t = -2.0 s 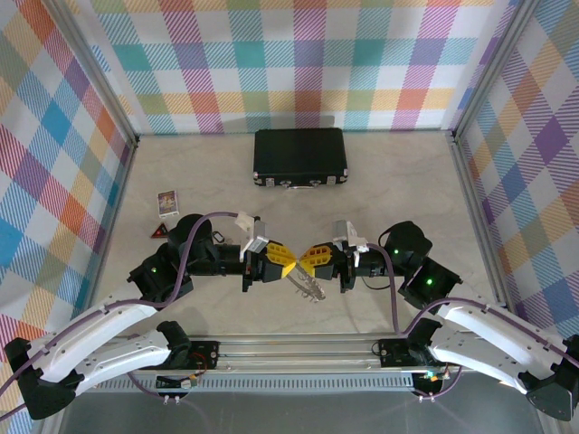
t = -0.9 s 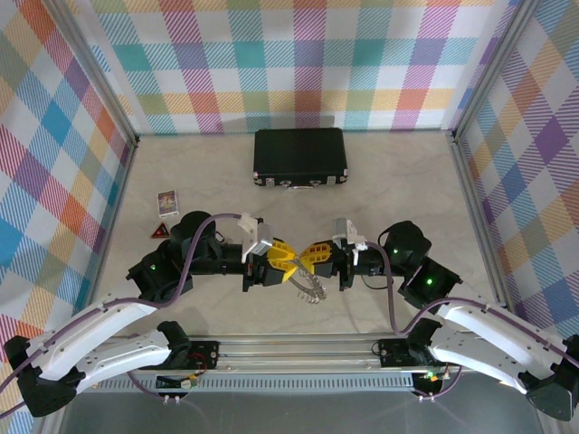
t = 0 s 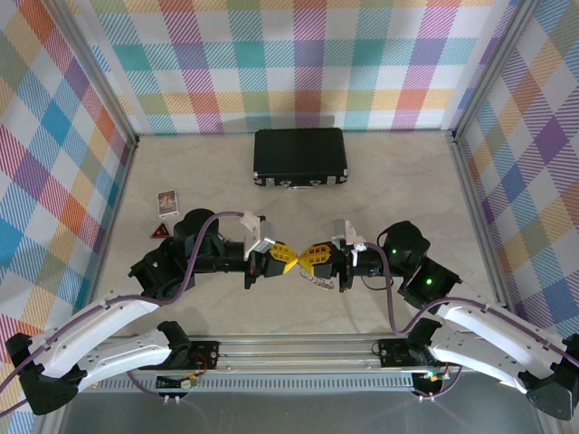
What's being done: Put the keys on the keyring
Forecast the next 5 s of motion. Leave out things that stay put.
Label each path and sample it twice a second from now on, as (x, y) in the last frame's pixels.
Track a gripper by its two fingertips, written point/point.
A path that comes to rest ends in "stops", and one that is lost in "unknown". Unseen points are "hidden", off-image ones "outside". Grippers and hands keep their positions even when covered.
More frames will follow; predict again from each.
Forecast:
large metal keyring with small rings: (309, 275) (306, 278) (303, 279) (288, 280) (272, 281) (264, 284) (266, 288) stops
robot's left gripper: (297, 259)/(297, 259) (297, 259)/(297, 259) (294, 260)/(294, 261) (275, 262)/(275, 263) (255, 265)/(255, 265) (250, 267)/(250, 267) stops
robot's right gripper: (300, 261)/(300, 261) (304, 270)/(305, 252) (312, 265)/(316, 247) (288, 222)/(302, 207) (254, 208)/(269, 201) (233, 229)/(243, 224) (223, 241)/(231, 237) (219, 239)/(227, 234) (218, 243)/(224, 239) (220, 242)/(223, 240) (224, 245)/(225, 244)

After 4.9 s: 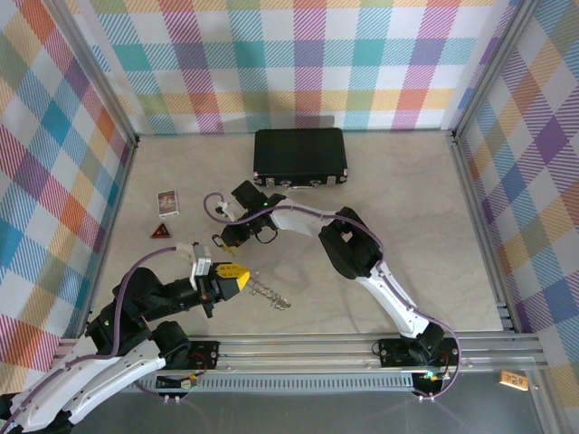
large metal keyring with small rings: (265, 290) (266, 290) (271, 288) (275, 286) (275, 287) (275, 288) (276, 288) (276, 288) (276, 288) (278, 288) (281, 286)
key with black tag: (223, 244) (243, 255) (292, 268) (306, 279) (305, 279) (305, 279) (305, 279) (305, 279) (308, 278) (315, 276) (312, 274)
robot's left gripper: (250, 272)/(250, 272) (251, 271)/(251, 271) (258, 268)/(259, 269) (262, 266)/(262, 266) (263, 267)/(263, 267) (263, 268)/(263, 268) (264, 267)/(264, 267) (264, 267)/(264, 267) (264, 267)/(264, 267) (268, 267)/(268, 267) (271, 263)/(271, 263)
robot's right gripper: (223, 244)/(223, 244) (248, 250)/(248, 250) (299, 272)/(299, 272) (312, 283)/(312, 282) (308, 282)/(319, 278) (316, 284)/(325, 282) (312, 285)/(318, 284) (313, 284)/(316, 283) (314, 281)/(315, 281) (316, 267)/(316, 267) (314, 273)/(314, 272)

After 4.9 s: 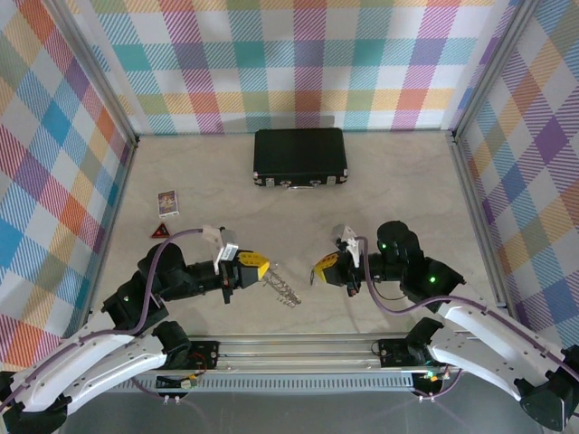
key with black tag: (313, 275) (308, 272) (299, 269) (297, 269) (294, 268) stops
robot's left gripper: (270, 262)/(270, 263) (277, 265)/(277, 266) (281, 266)/(281, 266) (282, 260)/(282, 260) stops
robot's right gripper: (315, 270)/(315, 270) (311, 268)/(311, 268) (303, 264)/(303, 264) (299, 267)/(299, 266) (297, 264)/(297, 264) stops

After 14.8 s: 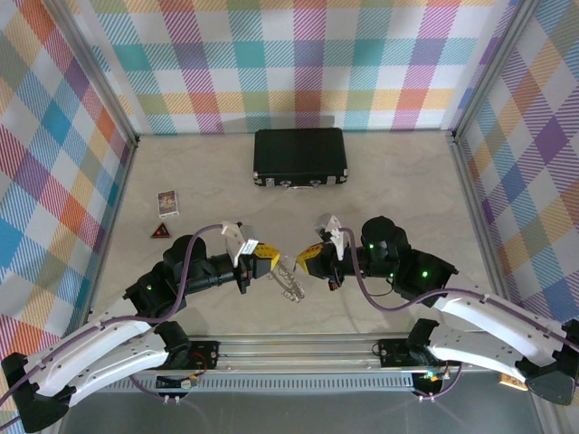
large metal keyring with small rings: (286, 279) (285, 279) (285, 279) (286, 280) (287, 282) (288, 284) (289, 284) (289, 285) (289, 285) (291, 288) (293, 293)
key with black tag: (295, 268) (299, 275) (304, 282) stops
robot's left gripper: (279, 254)/(279, 254) (277, 254)/(277, 254) (277, 254)/(277, 254) (276, 255)/(276, 255) (279, 258)/(279, 259) (282, 260)/(282, 260) (282, 260)/(282, 260) (282, 261)/(282, 261) (274, 254)/(278, 266) (276, 260)/(277, 279) (284, 259)/(285, 274)
robot's right gripper: (299, 259)/(299, 259) (306, 276)/(306, 276) (303, 281)/(304, 281) (304, 271)/(314, 262) (302, 273)/(306, 258) (293, 271)/(296, 259) (288, 270)/(289, 263) (286, 269)/(286, 267) (292, 270)/(292, 270) (295, 279)/(295, 279) (294, 278)/(294, 278)

